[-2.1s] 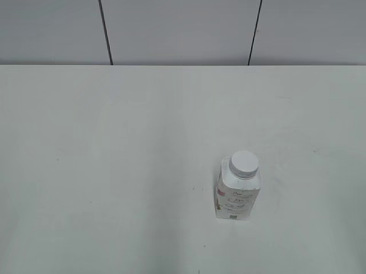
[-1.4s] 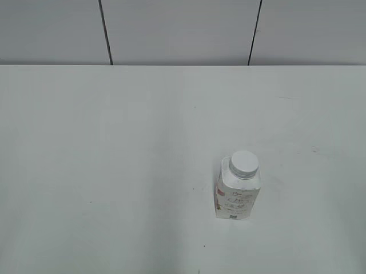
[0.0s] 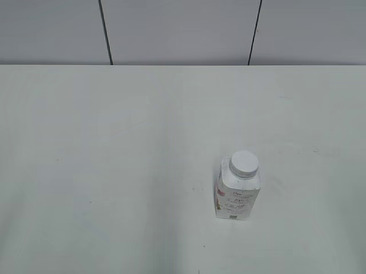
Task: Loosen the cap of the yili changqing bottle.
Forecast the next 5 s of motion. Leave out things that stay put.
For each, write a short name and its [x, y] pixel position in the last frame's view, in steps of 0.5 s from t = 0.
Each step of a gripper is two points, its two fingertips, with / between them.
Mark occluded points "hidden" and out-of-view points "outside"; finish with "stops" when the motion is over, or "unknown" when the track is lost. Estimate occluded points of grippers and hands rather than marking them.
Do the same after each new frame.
robot's left gripper: outside outside outside outside outside outside outside outside/[21, 84] [54, 104]/[74, 116] [81, 130]/[96, 147] [105, 134]/[113, 158]

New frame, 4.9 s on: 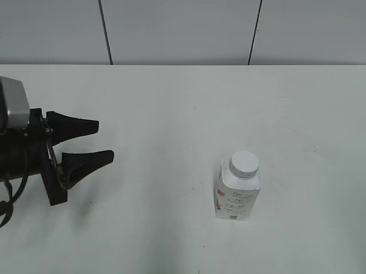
robot's left gripper: [104, 132]/[112, 155] [107, 137]/[115, 165] [145, 144]/[150, 174] [179, 157]/[184, 187] [197, 158]/[201, 188] [207, 159]/[211, 191] [215, 166]/[218, 196] [230, 174]/[233, 205] [231, 178]/[234, 207] [232, 181]/[235, 202] [232, 181]/[235, 202]

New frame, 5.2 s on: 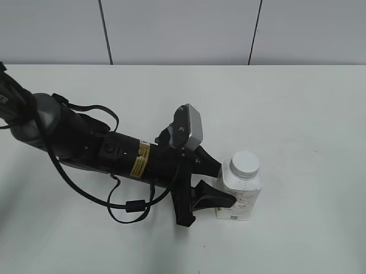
robot's right gripper: outside outside outside outside outside outside [345, 143]/outside [294, 143]/[327, 144] [252, 153]/[285, 153] [245, 162]/[277, 162] [244, 157]/[275, 156]

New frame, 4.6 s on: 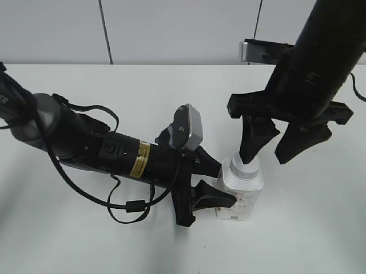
robot's right gripper: [244, 160]/[276, 159] [245, 158]/[277, 158] [246, 144]/[278, 137] [234, 150]/[267, 145] [228, 162]/[260, 160] [225, 160]/[260, 158] [227, 164]/[262, 162] [233, 168]/[261, 167] [236, 171]/[258, 164] [247, 177]/[249, 157] [248, 174]/[246, 153]

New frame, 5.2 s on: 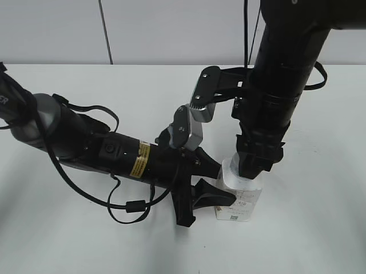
robot's right gripper: [247, 175]/[247, 152] [247, 172]/[253, 143] [230, 151]/[267, 147] [228, 159]/[263, 157] [229, 164]/[259, 162] [233, 166]/[258, 163] [247, 175]/[246, 155] [248, 175]/[243, 153] [246, 172]/[250, 142] [229, 152]/[267, 148] [227, 162]/[263, 160]

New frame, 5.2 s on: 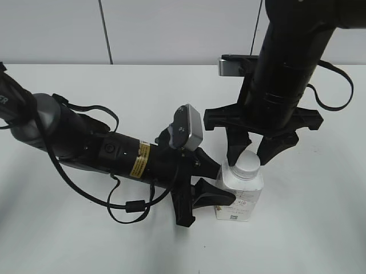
white bottle cap: [246, 163] [248, 160] [250, 157] [255, 150] [266, 132] [326, 113] [306, 139] [296, 151] [292, 154] stops
robot's right gripper: [232, 162]/[257, 161] [234, 165]/[255, 158] [249, 172]/[243, 151] [260, 159]/[252, 137] [265, 144]/[265, 124] [316, 115]/[336, 109] [295, 139]/[315, 136] [285, 150]/[304, 148] [279, 149]/[308, 147] [313, 102]/[346, 96] [361, 115]/outside

